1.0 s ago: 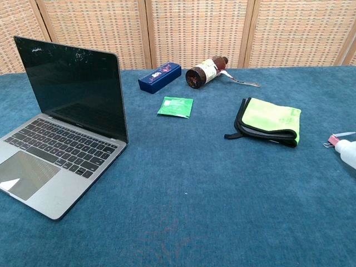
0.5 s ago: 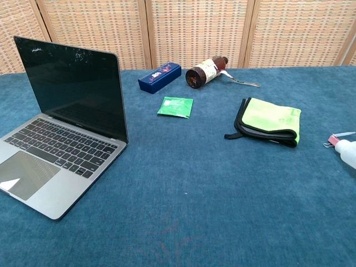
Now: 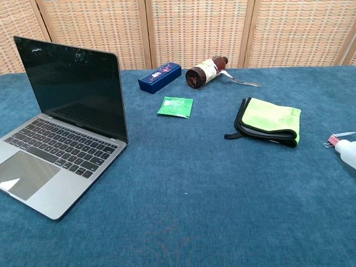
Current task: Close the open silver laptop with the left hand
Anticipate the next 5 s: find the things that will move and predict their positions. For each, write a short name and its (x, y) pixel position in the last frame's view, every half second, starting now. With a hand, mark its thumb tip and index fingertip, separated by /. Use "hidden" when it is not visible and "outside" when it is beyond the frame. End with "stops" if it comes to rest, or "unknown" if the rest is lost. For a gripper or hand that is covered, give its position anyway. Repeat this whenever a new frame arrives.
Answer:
silver laptop: (60, 125) (60, 125) (60, 125) (60, 125) (57, 126) (53, 130) (48, 138) (45, 147) (44, 150) (44, 155) (46, 157)
left robot hand: outside (28, 16)/(77, 8) (61, 47)/(100, 41) (57, 55)/(97, 51) (37, 61)/(84, 57) (11, 74)/(68, 70) (0, 94)/(53, 88) (0, 116)/(41, 106) (0, 125)/(38, 113) (0, 147)/(38, 133) (0, 162)/(34, 147)

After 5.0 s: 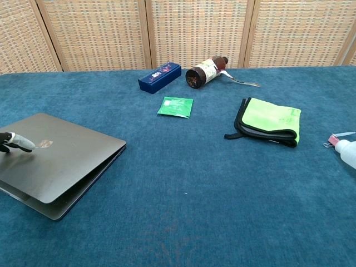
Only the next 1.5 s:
left robot hand: (0, 162)/(34, 147) (0, 172)/(32, 157) (0, 162)/(30, 146) (0, 146)/(27, 129)

